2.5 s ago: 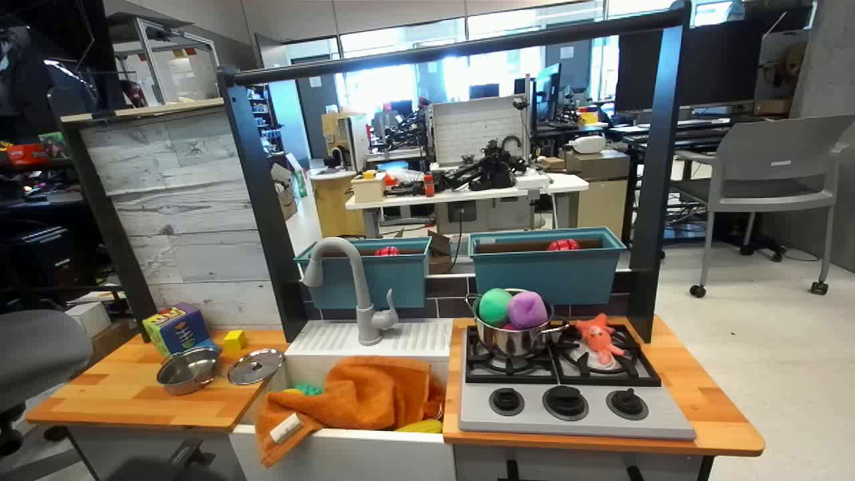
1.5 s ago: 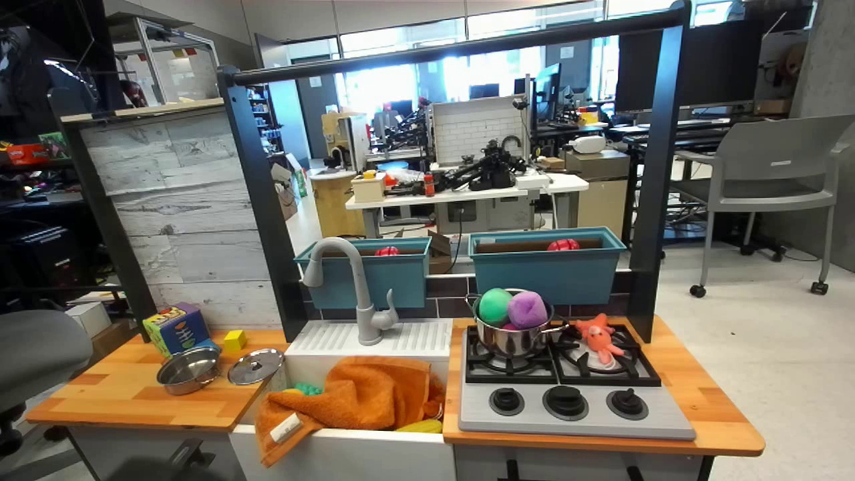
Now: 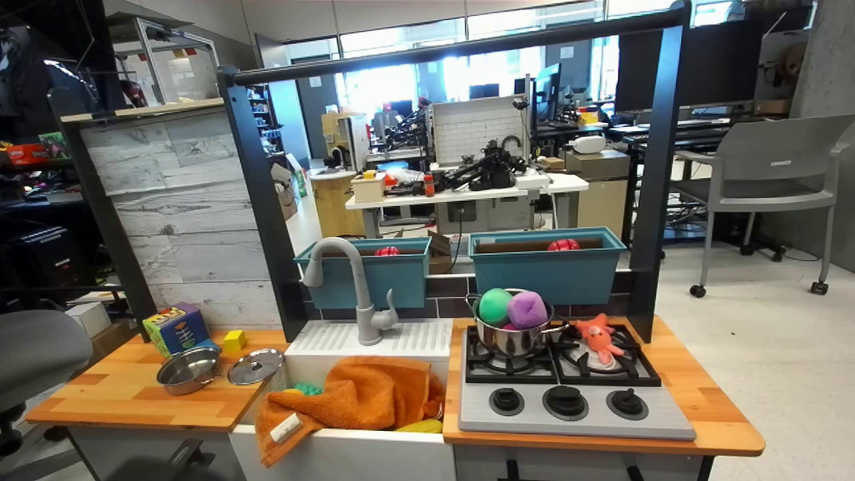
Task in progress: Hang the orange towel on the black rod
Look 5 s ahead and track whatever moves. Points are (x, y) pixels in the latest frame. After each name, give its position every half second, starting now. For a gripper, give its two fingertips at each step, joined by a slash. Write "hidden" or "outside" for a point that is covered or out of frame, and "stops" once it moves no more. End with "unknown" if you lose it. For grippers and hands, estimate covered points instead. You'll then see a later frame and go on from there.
gripper: outside outside outside outside outside outside outside/(3, 128) outside (73, 34)/(15, 89) (120, 95)/(55, 116) (182, 186)/(125, 197)

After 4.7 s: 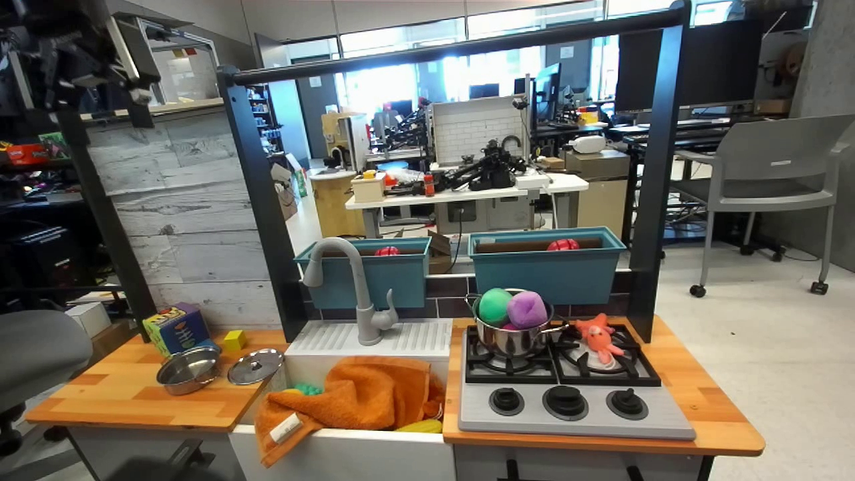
gripper: (143, 125)/(81, 142) (197, 205)/(142, 214) (219, 227)/(168, 233) (253, 256)/(205, 260) (326, 305)/(280, 306) (346, 356)/(310, 349) (352, 378)/(324, 369) (357, 383)/(331, 376) (358, 391)/(333, 385) (368, 385)/(344, 378) (366, 387)/(355, 383)

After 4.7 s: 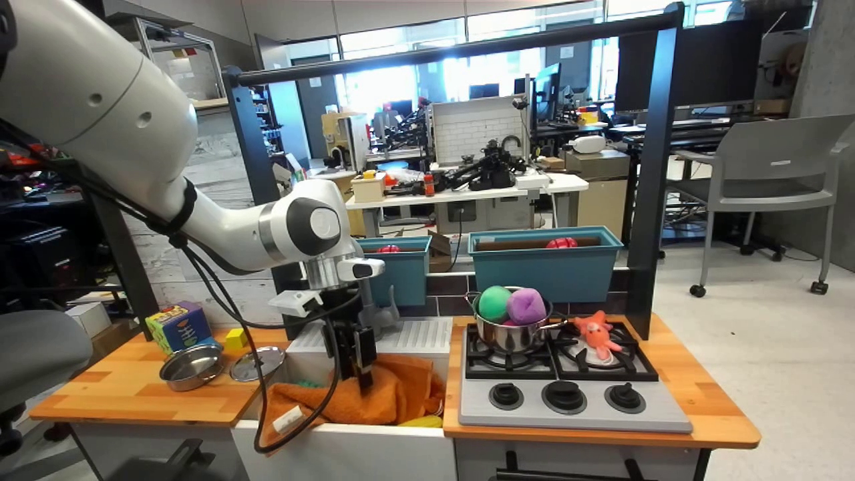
orange towel: (353, 397) (353, 397) (341, 399) (308, 386) (287, 303) (266, 220) (249, 123) (240, 14) (274, 20) (307, 27) (338, 34)
gripper: (368, 386)/(350, 380) (366, 386)/(363, 385) (350, 376)/(349, 376) (310, 341)/(309, 341) (294, 257)/(293, 257) (271, 144)/(270, 144) outside outside outside outside outside

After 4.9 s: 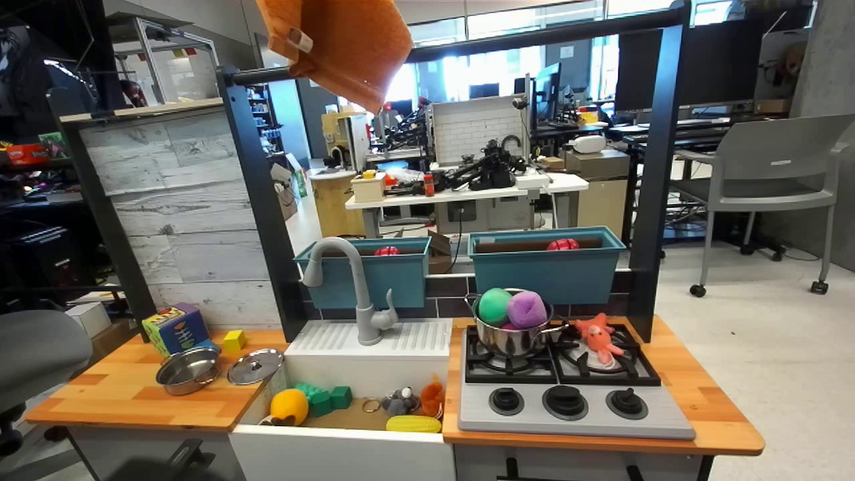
orange towel: (337, 32) (347, 44) (359, 61) (370, 90) (375, 98) stops
gripper: outside outside outside (353, 24)/(353, 23) (360, 39)/(360, 39) (364, 49)/(365, 48) (376, 61)/(376, 61) (380, 72)/(380, 71) (382, 82)/(382, 81) (382, 84)/(383, 84) (378, 79)/(387, 71)

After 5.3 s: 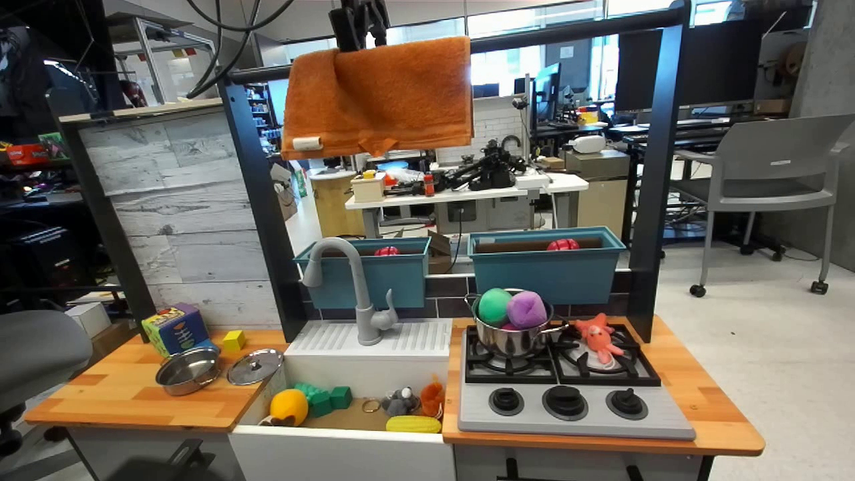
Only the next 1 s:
gripper: (370, 76)/(386, 61) (365, 75)/(383, 58) (342, 47)/(356, 36)

